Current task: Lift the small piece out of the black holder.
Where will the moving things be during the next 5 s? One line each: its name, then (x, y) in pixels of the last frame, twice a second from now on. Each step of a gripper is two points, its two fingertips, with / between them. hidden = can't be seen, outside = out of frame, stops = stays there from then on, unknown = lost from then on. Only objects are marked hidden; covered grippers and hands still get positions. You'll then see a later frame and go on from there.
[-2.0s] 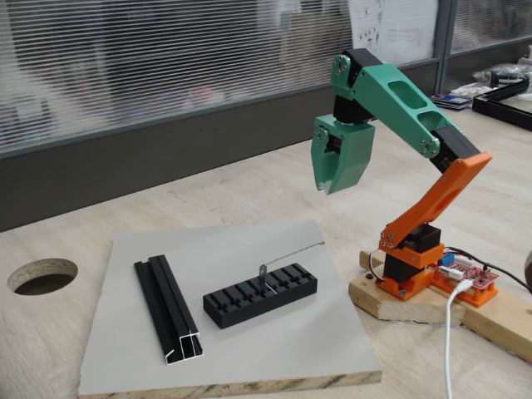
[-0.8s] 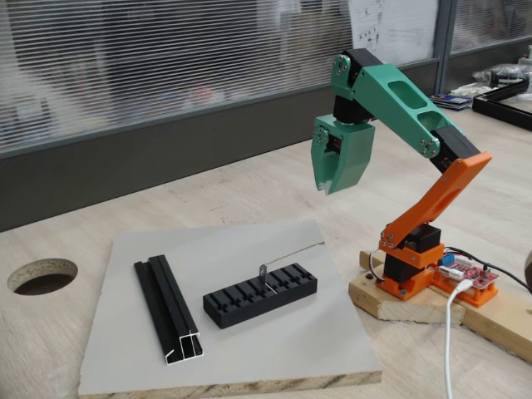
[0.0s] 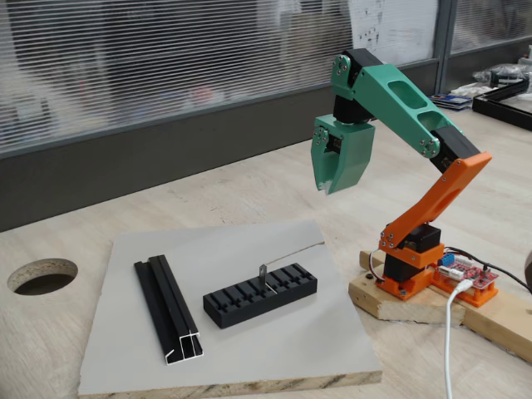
gripper: (346, 194)/(351, 197) (346, 194)/(351, 197) (346, 194)/(351, 197) (346, 194)/(351, 197) (346, 194)/(351, 197) (346, 194)/(351, 197) (346, 194)/(351, 197) (346, 194)/(351, 197) (340, 199)/(345, 202) (300, 231)/(307, 232) (267, 242)/(275, 244)

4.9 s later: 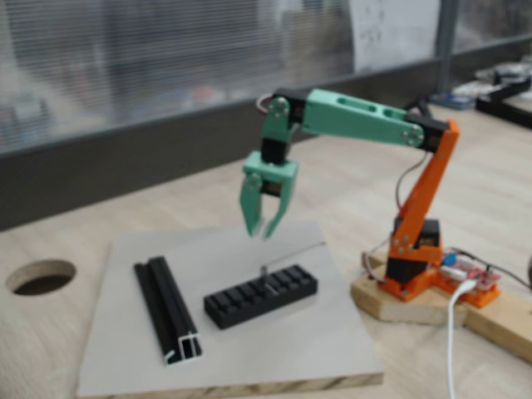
gripper: (267, 241)/(275, 243) (267, 242)/(274, 244) (267, 242)/(275, 244) (267, 244)/(275, 243) (267, 244)/(275, 243) (266, 245)/(275, 244) (261, 256)/(269, 255) (264, 268)/(273, 266) (264, 267)/(273, 265) (275, 268)/(309, 258) (277, 270)/(311, 260)

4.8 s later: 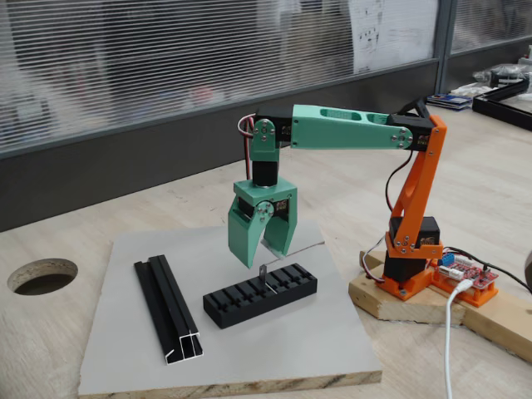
gripper: (275, 268)/(310, 259) (280, 279)/(313, 266) (280, 279)/(314, 266) (273, 275)/(306, 263) (272, 275)/(304, 263) (274, 281)/(307, 269) (274, 281)/(307, 269) (273, 288)/(306, 274) stops

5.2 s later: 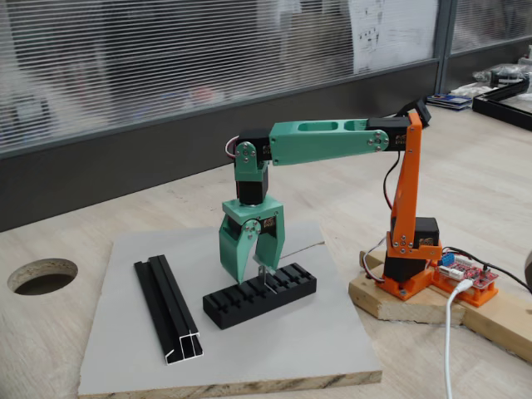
gripper: (273, 281)/(306, 269) (272, 286)/(305, 273) (272, 285)/(303, 272) (267, 280)/(299, 268) (267, 279)/(299, 268) (264, 272)/(297, 262) (264, 272)/(296, 263) (264, 272)/(296, 263) (263, 275)/(296, 264) (264, 282)/(296, 270) (265, 284)/(295, 272)

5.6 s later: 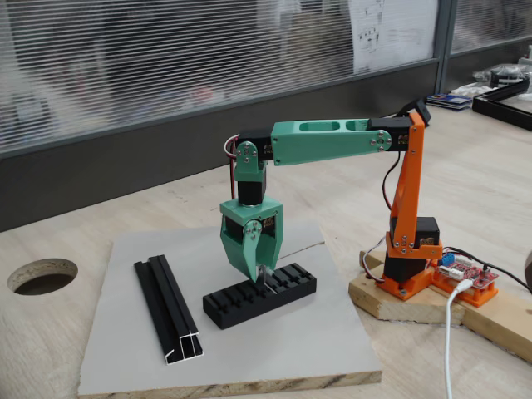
small metal L-bracket: (266, 281) (266, 278) (267, 274) (267, 271) (264, 259) (262, 234) (265, 208) (272, 185) (274, 175) stops
gripper: (264, 284)/(280, 278) (264, 284)/(275, 279) (264, 282)/(264, 281) (261, 274)/(262, 274) (255, 259)/(256, 259) (251, 230)/(252, 230) (253, 205)/(254, 205) (262, 175)/(263, 175) (266, 167)/(266, 167) stops

